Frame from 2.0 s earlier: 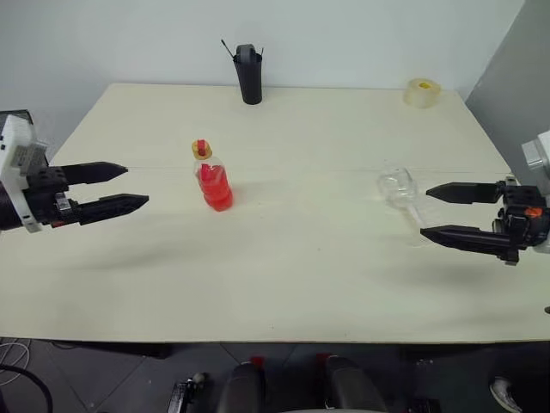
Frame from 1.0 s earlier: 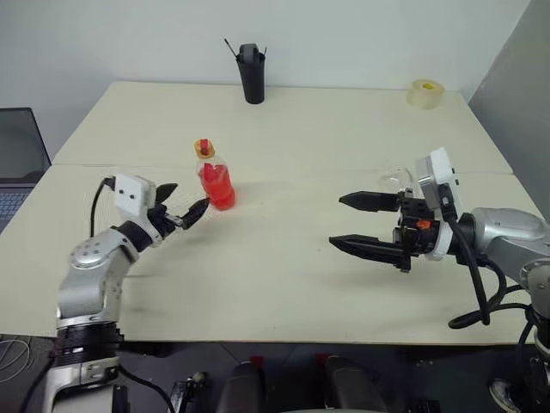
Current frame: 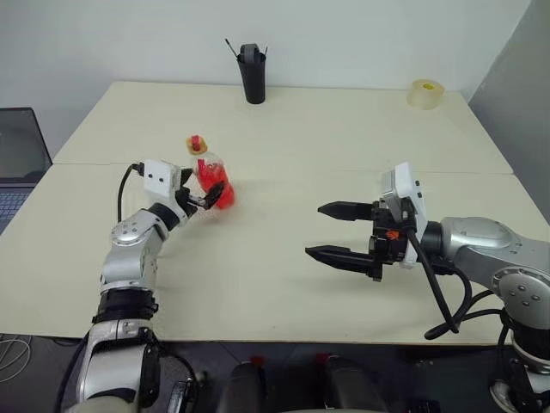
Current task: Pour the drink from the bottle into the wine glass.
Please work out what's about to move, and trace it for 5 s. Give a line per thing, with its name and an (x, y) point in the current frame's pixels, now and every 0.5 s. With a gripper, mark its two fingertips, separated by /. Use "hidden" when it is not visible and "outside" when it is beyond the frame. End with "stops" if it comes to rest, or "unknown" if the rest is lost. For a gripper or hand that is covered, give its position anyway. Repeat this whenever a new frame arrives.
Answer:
plastic bottle of red drink: (212, 175) (218, 173) (223, 171) (272, 209) (295, 214) (299, 219) (301, 223) (304, 227) (318, 226) (321, 222) (322, 220)
yellow bottle cap with red tape: (197, 144) (208, 143) (214, 139) (272, 176) (298, 182) (302, 188) (303, 192) (307, 197) (321, 199) (326, 195) (330, 194)
left gripper: (193, 169)/(224, 181) (210, 161)/(243, 171) (215, 160)/(243, 167) (279, 200)/(297, 213) (305, 211)/(322, 225) (310, 214)/(326, 229) (313, 218)/(328, 232) (317, 221)/(332, 237) (329, 220)/(343, 236) (331, 216)/(345, 231) (332, 213)/(346, 227)
right gripper: (317, 209)/(304, 250) (317, 205)/(302, 243) (324, 179)/(298, 205) (316, 168)/(290, 197) (321, 171)/(291, 194) (315, 175)/(294, 195) (305, 180)/(296, 200) (298, 187)/(300, 206) (333, 157)/(317, 192) (339, 166)/(315, 189) (340, 183)/(319, 186)

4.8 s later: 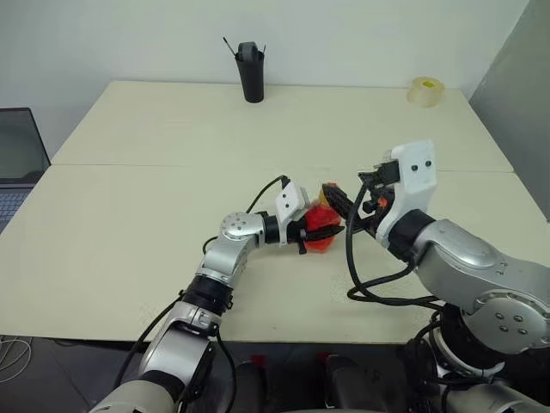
plastic bottle of red drink: (322, 220) (322, 220) (322, 221) (321, 221) (320, 222) (323, 221) (319, 220) (315, 226) (326, 227) (332, 226) (333, 224)
yellow bottle cap with red tape: (329, 194) (331, 194) (331, 194) (330, 195) (328, 196) (331, 196) (327, 195) (321, 200) (332, 200) (340, 200) (341, 199)
left gripper: (332, 213)/(345, 227) (332, 213)/(346, 226) (331, 214)/(346, 227) (330, 214)/(345, 227) (329, 214)/(344, 227) (331, 215)/(345, 229) (327, 214)/(339, 230) (323, 219)/(336, 234) (334, 220)/(347, 236) (341, 220)/(355, 236) (343, 218)/(357, 234)
right gripper: (341, 182)/(322, 185) (338, 184)/(315, 186) (338, 185)/(314, 189) (338, 186)/(315, 191) (339, 187)/(315, 194) (334, 186)/(321, 198) (321, 184)/(321, 202) (314, 188)/(319, 206) (315, 182)/(326, 214) (318, 181)/(333, 220) (330, 173)/(338, 214)

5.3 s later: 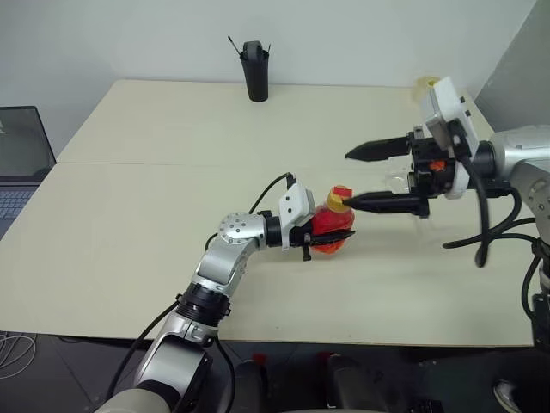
right gripper: (345, 157)/(342, 201) (340, 160)/(321, 198) (338, 170)/(310, 203) (348, 158)/(320, 189) (378, 167)/(352, 198) (347, 171)/(325, 207) (330, 161)/(306, 195) (331, 156)/(307, 188) (361, 170)/(340, 203) (356, 174)/(336, 209) (337, 168)/(318, 197)

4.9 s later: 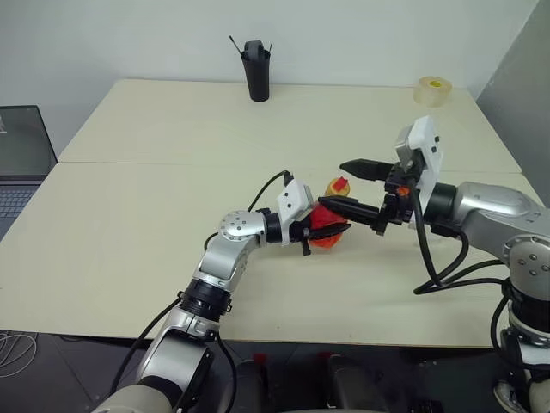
plastic bottle of red drink: (330, 217) (330, 217) (330, 217) (330, 217) (332, 217) (333, 218) (319, 212) (250, 189) (194, 174) (192, 176) (191, 177)
yellow bottle cap with red tape: (339, 188) (337, 189) (352, 159) (394, 161) (486, 220) (475, 250) (475, 250) hidden hidden hidden hidden
left gripper: (338, 211)/(352, 225) (338, 211)/(352, 225) (339, 211)/(353, 225) (338, 211)/(352, 225) (340, 211)/(355, 225) (342, 211)/(356, 225) (325, 206)/(341, 219) (244, 183)/(267, 188) (179, 166)/(207, 166) (175, 173)/(211, 173) (172, 181)/(211, 182)
right gripper: (339, 166)/(317, 199) (329, 175)/(321, 188) (344, 149)/(335, 162) (388, 152)/(377, 160) (486, 206)/(477, 214) (483, 236)/(467, 242) (479, 225)/(447, 233) (380, 207)/(353, 227) (299, 194)/(277, 225) (298, 192)/(277, 224) (305, 190)/(283, 221)

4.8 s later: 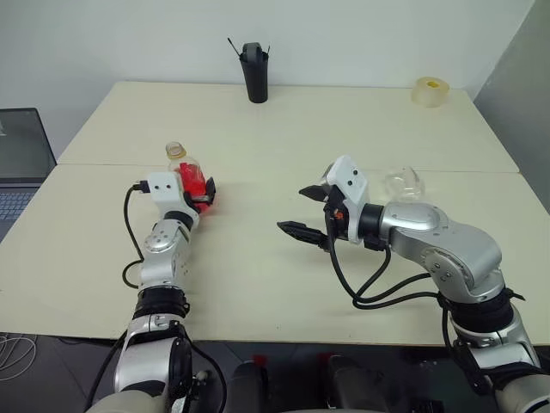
clear wine glass: (411, 203) (411, 203) (411, 203) (411, 203) (411, 203) (412, 202) (393, 166) (338, 134) (298, 167) (286, 184) (291, 188)
left gripper: (174, 176)/(212, 176) (169, 189)/(210, 189) (164, 202)/(208, 202) (237, 202)/(268, 223) (301, 204)/(322, 241) (309, 209)/(331, 245) (294, 207)/(319, 237) (257, 209)/(283, 229) (231, 206)/(260, 223) (221, 205)/(252, 221) (225, 205)/(255, 221)
right gripper: (298, 192)/(277, 224) (315, 186)/(293, 218) (331, 181)/(310, 212) (390, 157)/(379, 174) (421, 177)/(417, 185) (421, 205)/(417, 213) (398, 184)/(393, 190) (338, 162)/(329, 165) (303, 185)/(292, 186) (293, 198)/(279, 198) (297, 203)/(282, 203)

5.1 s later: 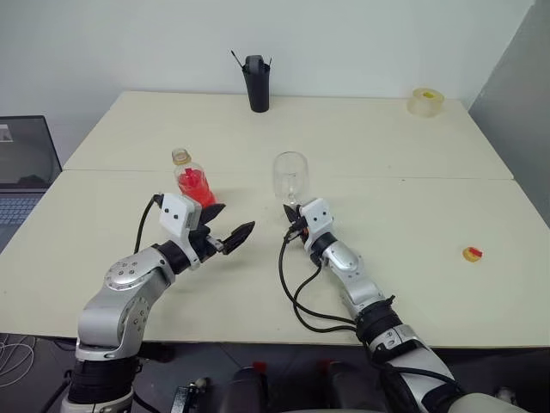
plastic bottle of red drink: (191, 177) (191, 177) (191, 177) (191, 177) (191, 177) (191, 177) (193, 168) (197, 157) (200, 145) (239, 128) (260, 125)
left gripper: (226, 205)/(255, 221) (206, 203)/(238, 213) (206, 204)/(238, 215) (181, 211)/(216, 218) (164, 197)/(202, 202) (168, 181)/(206, 188) (175, 167)/(210, 173) (181, 152)/(213, 156) (187, 138)/(216, 139) (230, 115)/(253, 133) (257, 107)/(272, 135)
right gripper: (297, 204)/(283, 204) (297, 204)/(282, 204) (300, 207)/(275, 221) (337, 199)/(312, 221) (322, 138)/(297, 173) (306, 132)/(284, 171) (326, 139)/(302, 176) (352, 145)/(327, 181) (379, 151)/(352, 185) (372, 163)/(345, 200) (361, 170)/(335, 207)

